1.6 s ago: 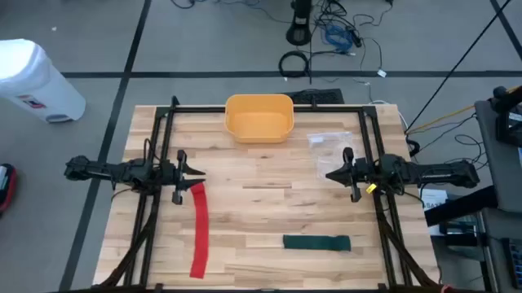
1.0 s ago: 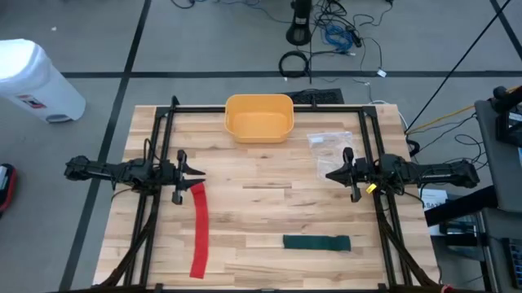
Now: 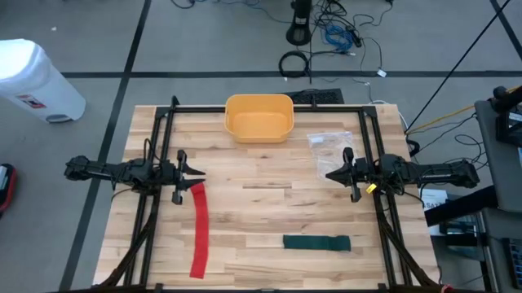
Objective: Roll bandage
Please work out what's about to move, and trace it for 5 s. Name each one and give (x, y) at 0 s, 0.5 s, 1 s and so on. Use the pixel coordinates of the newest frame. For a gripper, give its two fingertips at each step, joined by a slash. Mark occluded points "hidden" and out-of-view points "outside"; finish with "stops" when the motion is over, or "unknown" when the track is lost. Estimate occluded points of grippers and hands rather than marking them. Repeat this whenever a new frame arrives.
robot's left gripper: (206, 175)/(206, 181) (206, 175)/(206, 181) (206, 175)/(206, 181) (206, 175)/(206, 181) (206, 175)/(206, 181) (206, 170)/(206, 175) (206, 178)/(206, 179) (194, 168)/(194, 168) (178, 142)/(178, 142) (222, 170)/(222, 171) (228, 170)/(228, 171)

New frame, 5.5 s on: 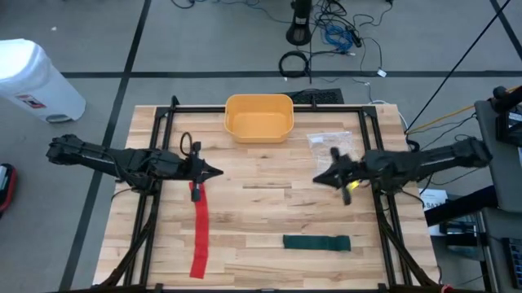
red bandage: (200, 229) (200, 229) (200, 229) (200, 229) (200, 229) (200, 228) (202, 227) (203, 225) (204, 222) (206, 221) (211, 218)
robot's left gripper: (223, 171)/(223, 172) (206, 178)/(206, 179) (197, 196)/(197, 201) (190, 187)/(191, 200) (186, 181)/(186, 190) (194, 181)/(194, 189) (198, 179)/(198, 186) (207, 179)/(207, 186) (207, 174)/(207, 180) (208, 174)/(208, 175) (222, 174)/(222, 175)
robot's right gripper: (310, 183)/(310, 183) (299, 199)/(299, 199) (299, 199)/(299, 199) (299, 199)/(299, 199) (299, 199)/(299, 199) (299, 199)/(299, 199) (299, 199)/(299, 199) (299, 200)/(299, 200) (299, 200)/(299, 200) (299, 200)/(299, 200) (295, 192)/(295, 192)

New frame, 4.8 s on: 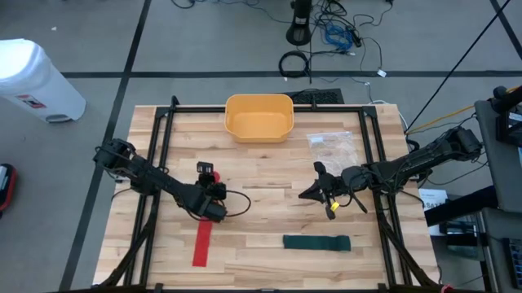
red bandage: (206, 220) (219, 216) (231, 212) (243, 208) (249, 222) (252, 237) stops
robot's left gripper: (214, 174)/(214, 174) (230, 173)/(230, 174) (240, 177)/(240, 177) (250, 191)/(250, 192) (252, 214)/(252, 215) (255, 231)/(255, 232) (259, 224)/(259, 227) stops
robot's right gripper: (298, 196)/(298, 196) (292, 190)/(292, 190) (289, 181)/(289, 181) (279, 204)/(277, 196) (274, 218)/(272, 208) (268, 221)/(268, 213) (266, 229)/(266, 220) (254, 233)/(255, 223) (256, 237)/(257, 227) stops

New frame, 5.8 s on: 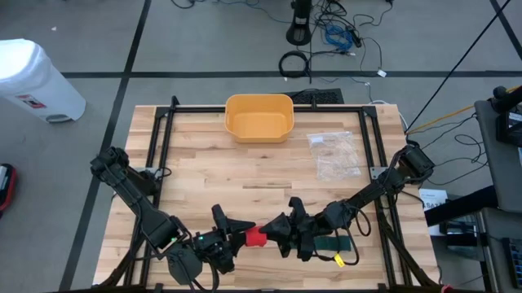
red bandage: (255, 237) (256, 238) (256, 237) (256, 230) (263, 226) (276, 223) (280, 220) (287, 213) (298, 203) (303, 199) (305, 203)
robot's left gripper: (257, 222)/(258, 230) (255, 220)/(257, 234) (247, 219)/(251, 235) (238, 234)/(242, 252) (247, 244)/(251, 260) (255, 235)/(255, 241) (264, 215)/(259, 213) (271, 223)/(267, 224) (283, 224)/(275, 221) (288, 218)/(278, 216) (288, 220)/(278, 216)
robot's right gripper: (259, 236)/(260, 233) (259, 235)/(259, 233) (259, 231)/(260, 229) (261, 221)/(262, 219) (270, 213)/(271, 211) (284, 210)/(285, 208) (286, 207)/(287, 204) (293, 197)/(295, 194) (306, 186)/(307, 183) (311, 181)/(312, 178) (310, 189)/(311, 186)

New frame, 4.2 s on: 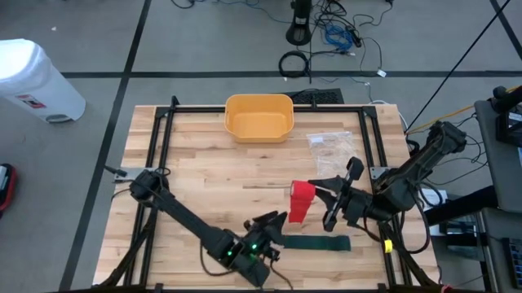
red bandage: (301, 200) (305, 198) (305, 206) (309, 226) (306, 221) (303, 215) stops
robot's left gripper: (287, 212)/(278, 211) (286, 224)/(276, 220) (291, 229)/(280, 224) (296, 248)/(286, 240) (304, 251)/(295, 242) (307, 241)/(297, 233) (304, 237)/(293, 231) (301, 231)/(290, 224) (304, 224)/(292, 216) (306, 227)/(297, 221) (306, 227)/(304, 226)
robot's right gripper: (307, 185)/(308, 182) (313, 178)/(315, 175) (309, 195)/(309, 192) (316, 221)/(315, 218) (307, 210)/(306, 206) (300, 199)/(299, 195) stops

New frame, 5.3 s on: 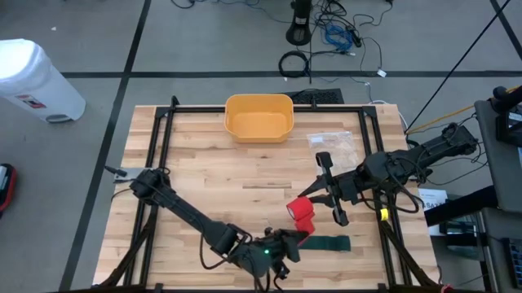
red bandage: (303, 217) (302, 221) (303, 224) (303, 219) (302, 222) (299, 223) (301, 225) (302, 226) (308, 229) (312, 231) (314, 232)
robot's left gripper: (309, 234)/(308, 234) (313, 239)/(313, 239) (308, 234)/(309, 234) (298, 217)/(298, 217) (297, 214)/(297, 214) (294, 206)/(294, 206) (294, 209)/(295, 210) (293, 199)/(297, 202) (291, 207)/(295, 210) (291, 206)/(299, 212) (290, 212)/(297, 217)
robot's right gripper: (299, 201)/(298, 198) (296, 195)/(295, 192) (298, 200)/(297, 197) (303, 211)/(302, 208) (301, 214)/(300, 211) (303, 222)/(302, 219) (305, 225)/(303, 223) (308, 228)/(307, 225) (318, 224)/(316, 221) (321, 230)/(319, 227) (326, 231)/(324, 228)

